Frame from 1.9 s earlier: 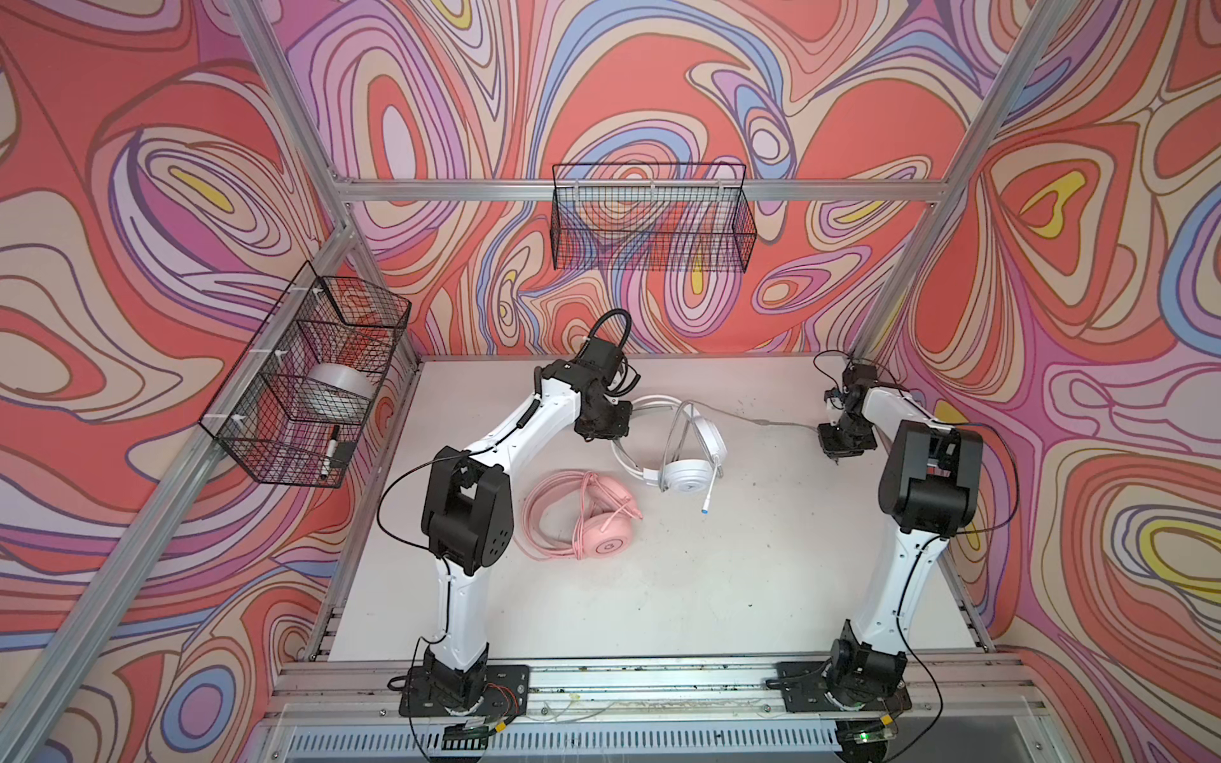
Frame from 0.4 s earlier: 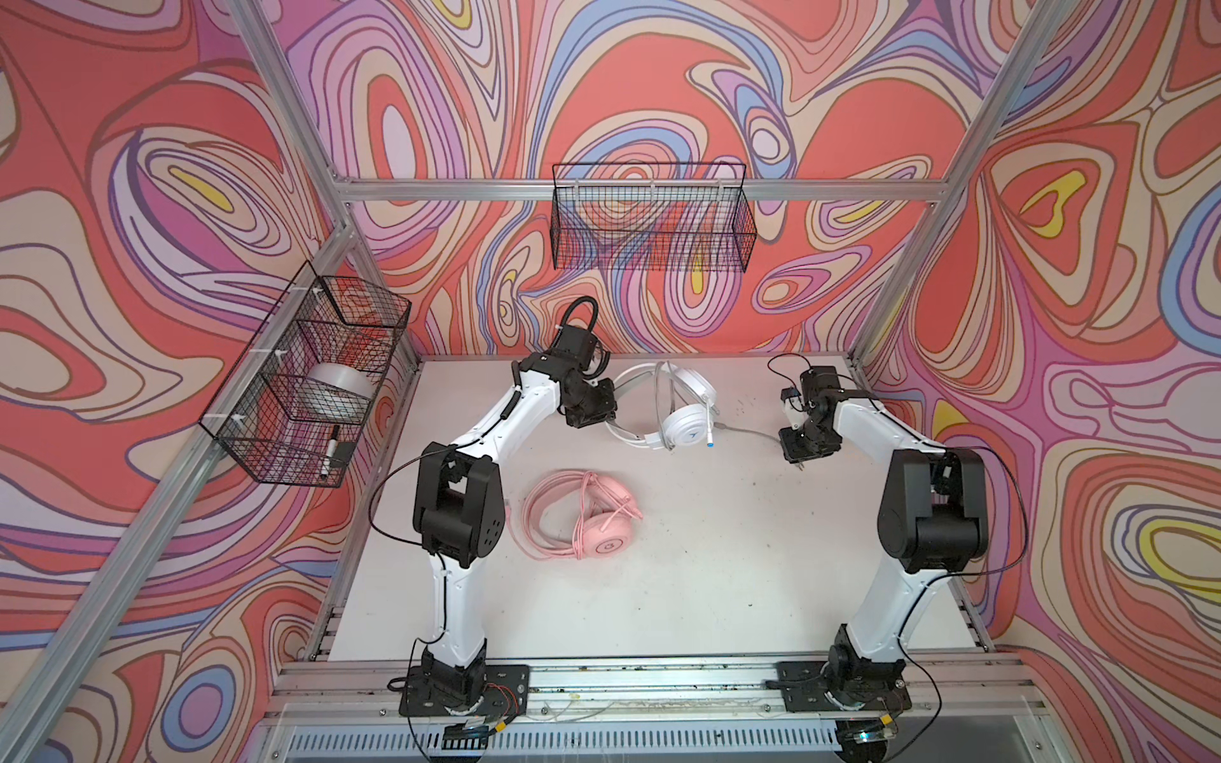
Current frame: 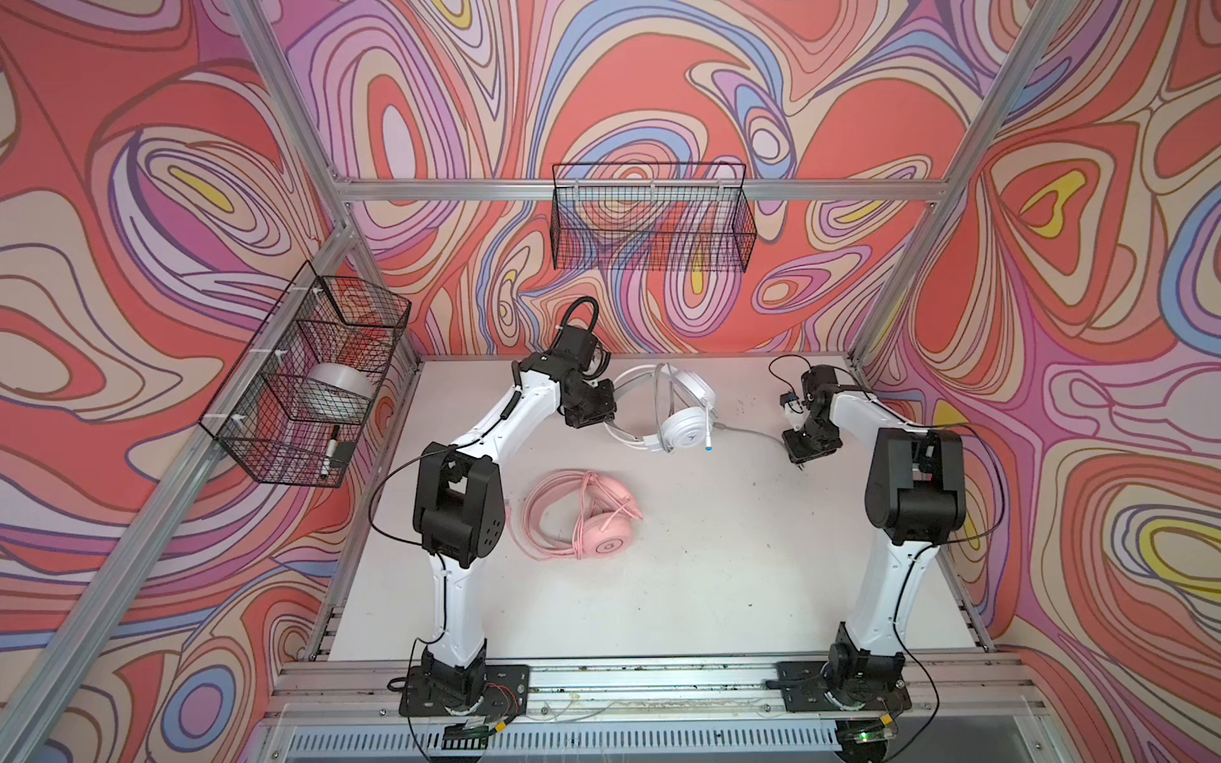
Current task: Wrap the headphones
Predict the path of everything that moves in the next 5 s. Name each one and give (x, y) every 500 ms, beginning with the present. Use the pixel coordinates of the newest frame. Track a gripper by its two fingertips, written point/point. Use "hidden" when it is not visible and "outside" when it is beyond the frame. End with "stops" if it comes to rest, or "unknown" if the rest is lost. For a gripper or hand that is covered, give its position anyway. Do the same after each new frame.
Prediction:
robot's right gripper: (792, 461)/(808, 456) (795, 463)/(804, 460) (794, 463)/(801, 461) (765, 463)/(771, 461) (742, 481)/(749, 478) (747, 483)/(748, 482) (747, 484)/(756, 475) (746, 493)/(770, 490) (734, 503)/(758, 505) (726, 504)/(743, 504) (729, 504)/(742, 505)

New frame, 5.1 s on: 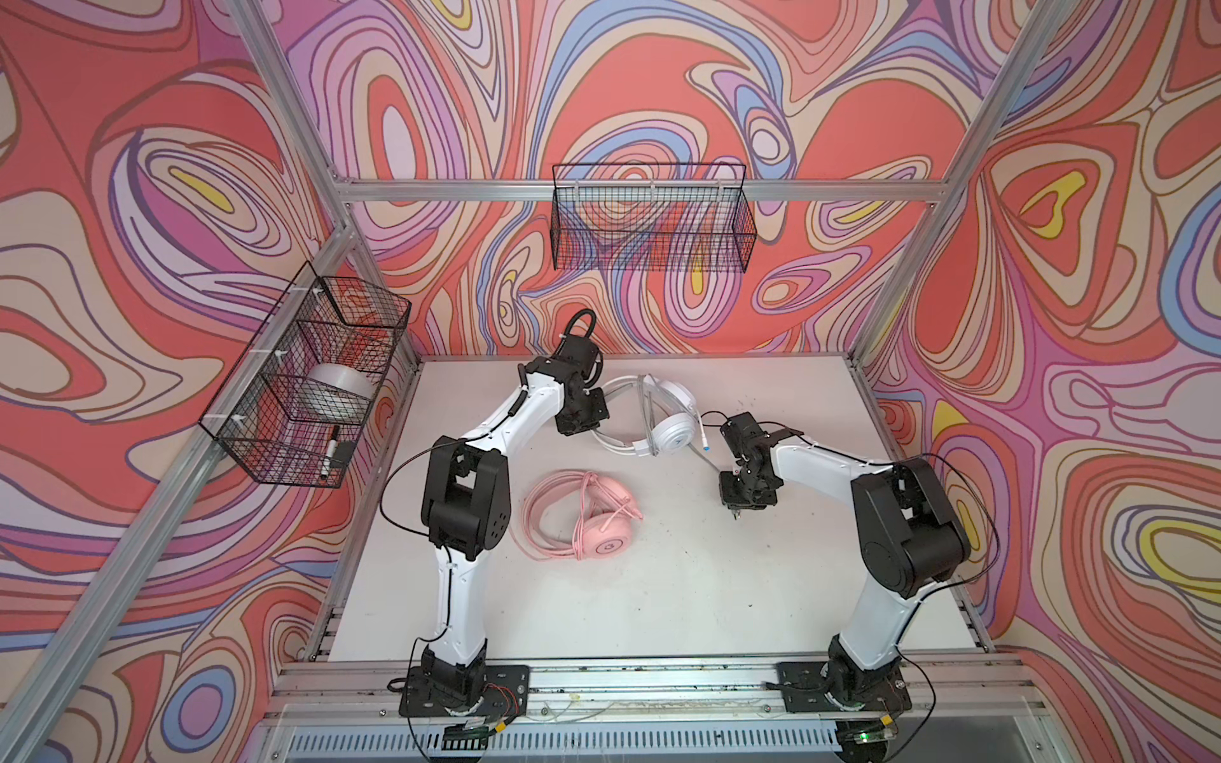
white headphones: (645, 414) (645, 414) (645, 416) (646, 415) (651, 414) (653, 425) (658, 433) (666, 446) (668, 456) (670, 452) (689, 460)
robot's left gripper: (594, 426)/(596, 425) (594, 426)/(596, 426) (594, 427)/(596, 427) (596, 427)/(598, 426) (602, 422)/(604, 421) (598, 430)/(601, 430) (606, 434)/(609, 433) (614, 444)/(616, 444) (615, 454)/(617, 454) (618, 453)/(621, 453) (639, 461)/(642, 461)
robot's right gripper: (729, 506)/(742, 506) (732, 509)/(740, 509) (735, 507)/(742, 507) (734, 506)/(741, 503) (726, 498)/(732, 493) (720, 476)/(725, 471) (701, 444)/(706, 439) (695, 421)/(699, 416) (694, 425)/(699, 422) (691, 417)/(696, 414) (714, 422)/(719, 420)

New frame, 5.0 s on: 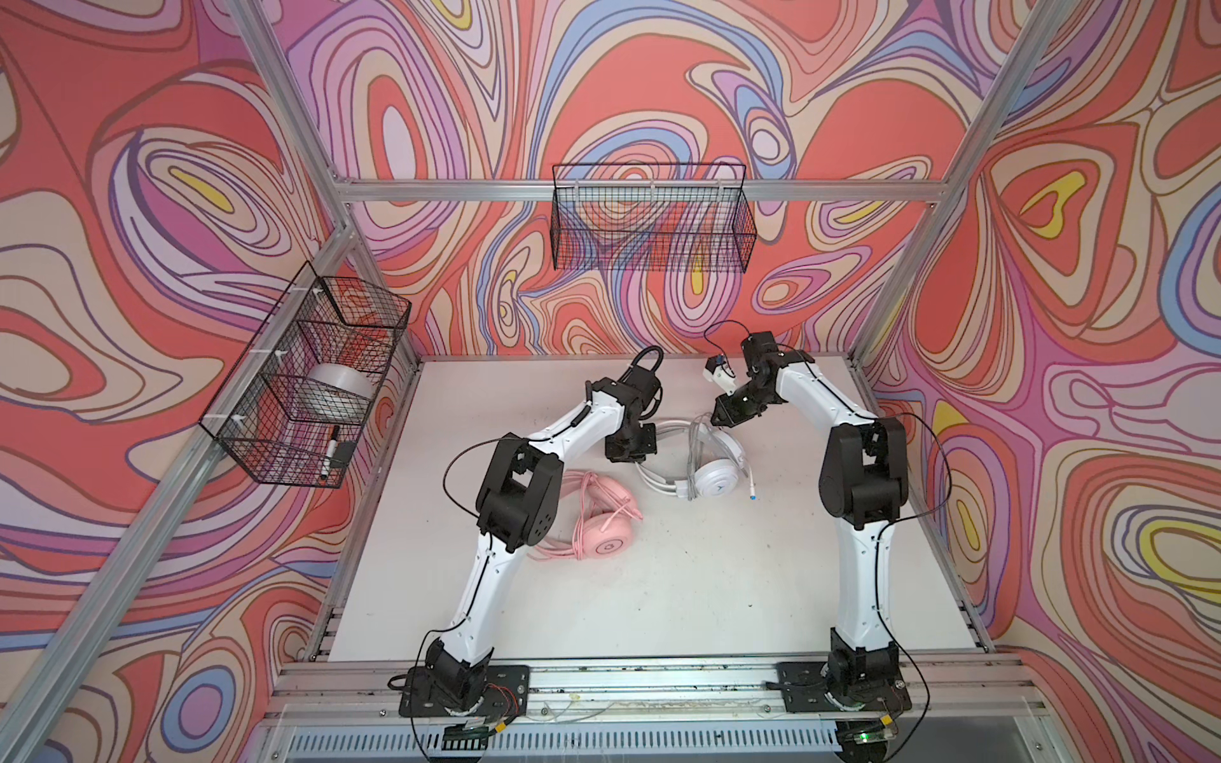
robot's left gripper: (639, 461)/(642, 461) (642, 465)/(648, 464) (646, 467)/(663, 463) (640, 469)/(667, 463) (642, 472)/(667, 467) (642, 473)/(668, 467) (642, 473)/(669, 467) (640, 470)/(672, 464) (622, 430)/(661, 424) (523, 474)/(562, 463) (487, 529)/(515, 516)
robot's right gripper: (714, 422)/(719, 420) (718, 428)/(724, 426) (726, 427)/(732, 425) (730, 425)/(736, 423) (729, 424)/(739, 420) (727, 418)/(747, 410) (729, 413)/(757, 401) (731, 397)/(770, 387) (721, 397)/(761, 390) (686, 440)/(723, 423) (650, 470)/(684, 451)

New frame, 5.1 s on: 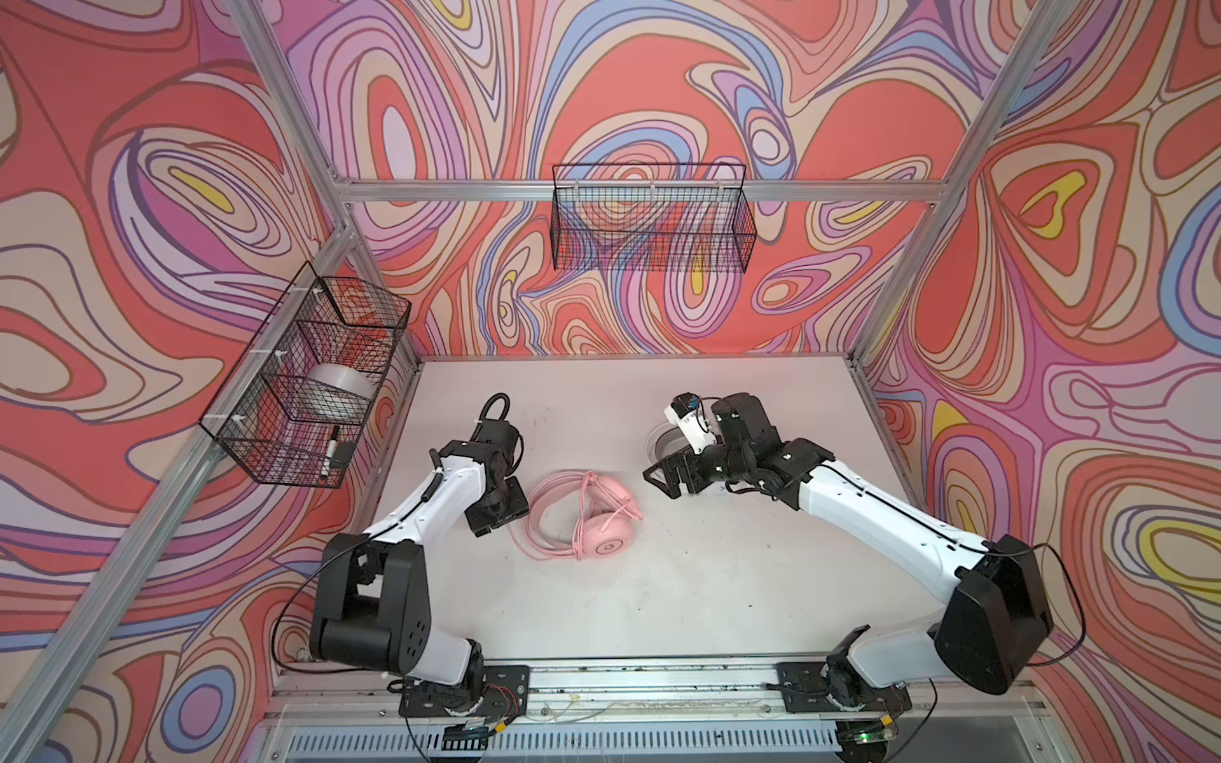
robot's left gripper: (490, 529)/(516, 516) (495, 529)/(517, 520) (500, 520)/(511, 515) (504, 516)/(508, 515) (510, 502)/(515, 500) (545, 507)/(550, 506) (567, 504)/(572, 503) (563, 500)/(575, 498) (555, 491)/(576, 488) (514, 440)/(562, 435) (445, 466)/(497, 453)
robot's right gripper: (646, 474)/(679, 455) (636, 491)/(667, 469) (634, 489)/(665, 467) (634, 489)/(665, 467) (633, 491)/(664, 467) (636, 491)/(667, 467) (636, 491)/(668, 466) (636, 491)/(668, 466) (637, 489)/(668, 464) (670, 450)/(711, 431) (808, 437)/(857, 458)

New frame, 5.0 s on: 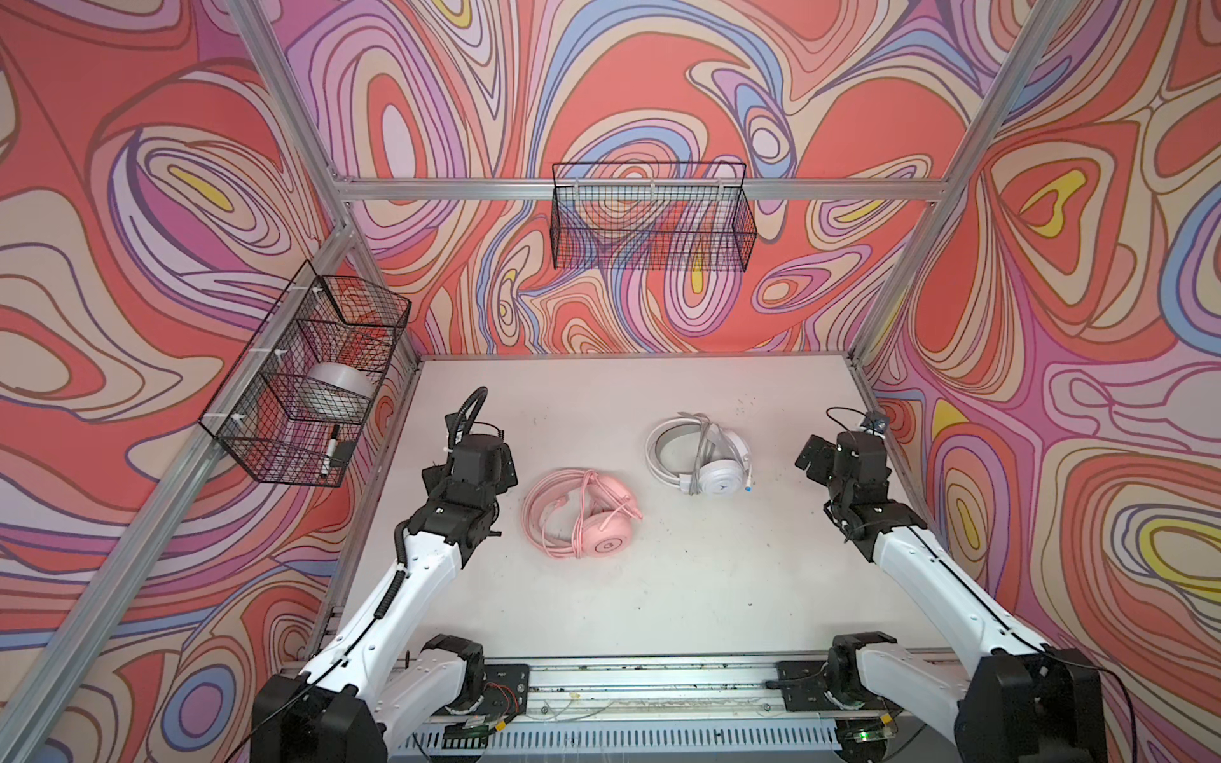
robot's left gripper: (443, 469)/(495, 456) (448, 479)/(497, 469) (449, 473)/(497, 464) (456, 469)/(503, 462) (459, 465)/(506, 459) (459, 465)/(506, 459) (459, 465)/(506, 459) (459, 465)/(506, 459) (459, 465)/(506, 459) (477, 463)/(490, 461) (460, 465)/(506, 459)
robot's right gripper: (813, 442)/(862, 464) (818, 456)/(864, 478) (795, 440)/(841, 454) (787, 439)/(832, 450) (784, 436)/(830, 446) (784, 437)/(830, 446) (784, 437)/(830, 446) (784, 436)/(829, 446) (784, 436)/(829, 446) (793, 439)/(818, 444) (783, 437)/(828, 446)

